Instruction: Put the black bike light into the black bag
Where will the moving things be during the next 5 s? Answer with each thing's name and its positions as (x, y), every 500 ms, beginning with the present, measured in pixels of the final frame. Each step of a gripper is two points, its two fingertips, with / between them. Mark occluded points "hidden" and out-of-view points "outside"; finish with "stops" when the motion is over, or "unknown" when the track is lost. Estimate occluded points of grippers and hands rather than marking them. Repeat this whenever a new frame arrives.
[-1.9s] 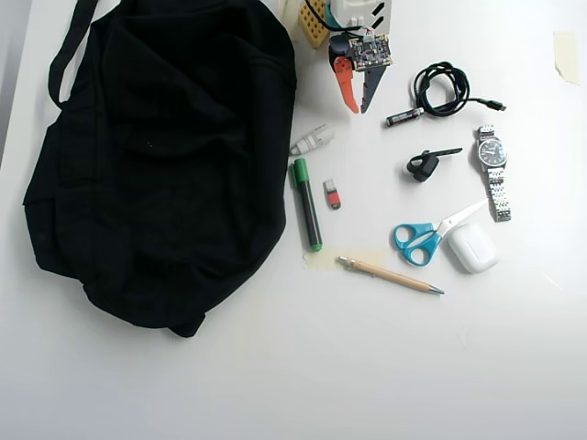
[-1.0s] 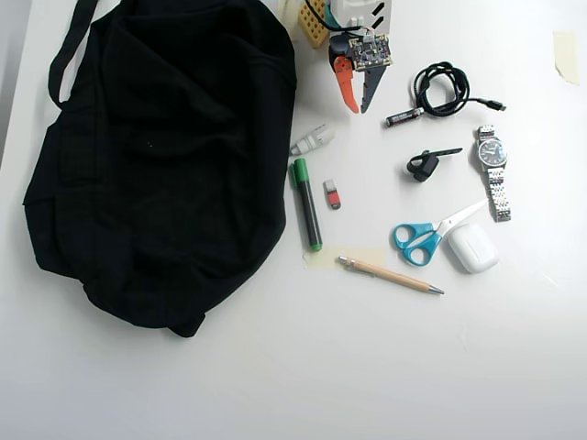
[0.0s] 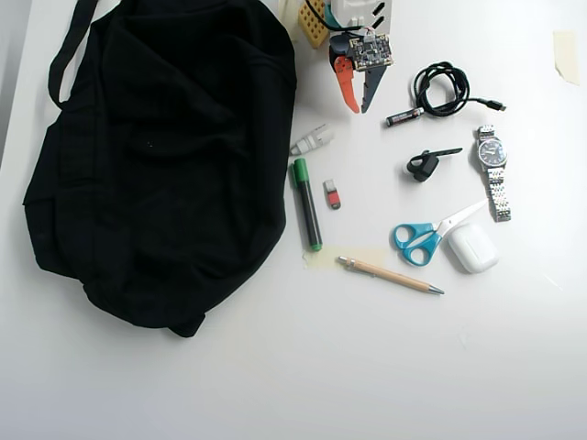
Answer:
orange and grey gripper: (358, 113)/(363, 113) (368, 116)/(374, 116) (402, 109)/(409, 107) (417, 108)/(429, 103) (404, 131)/(427, 120) (391, 155)/(425, 136) (402, 170)/(437, 149) (404, 181)/(443, 160) (401, 182)/(447, 160) (398, 183)/(449, 162) (394, 185)/(448, 165)

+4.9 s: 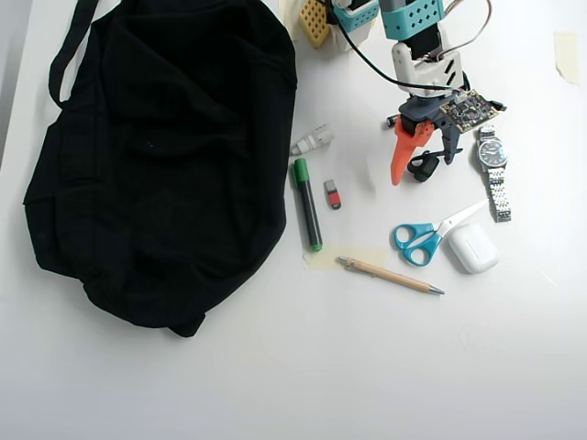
black bike light: (426, 165) (427, 164) (429, 164) (434, 165) (440, 163) (429, 161) (403, 139) (311, 114) (222, 79) (177, 144) (171, 164)
orange and grey gripper: (394, 185)/(449, 165) (393, 187)/(446, 167) (396, 188)/(445, 168) (415, 186)/(447, 172) (429, 185)/(451, 174) (421, 184)/(440, 175) (390, 163)/(412, 155) (290, 134)/(316, 136) (198, 95)/(219, 107) (149, 127)/(194, 154) (320, 79)/(339, 85)

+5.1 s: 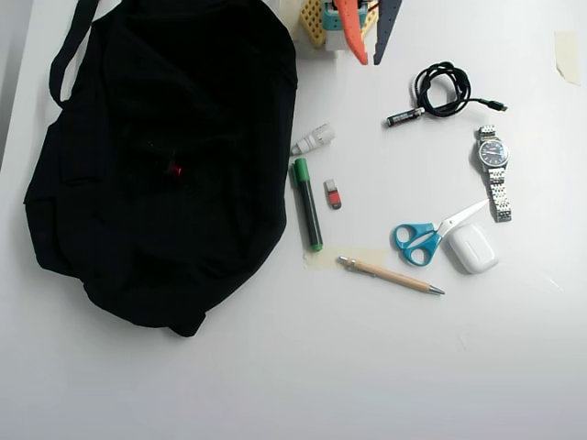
orange and grey gripper: (365, 64)/(376, 64) (389, 100)/(397, 100) (395, 121)/(401, 120) (367, 110)/(373, 110) (358, 108)/(364, 107) stops

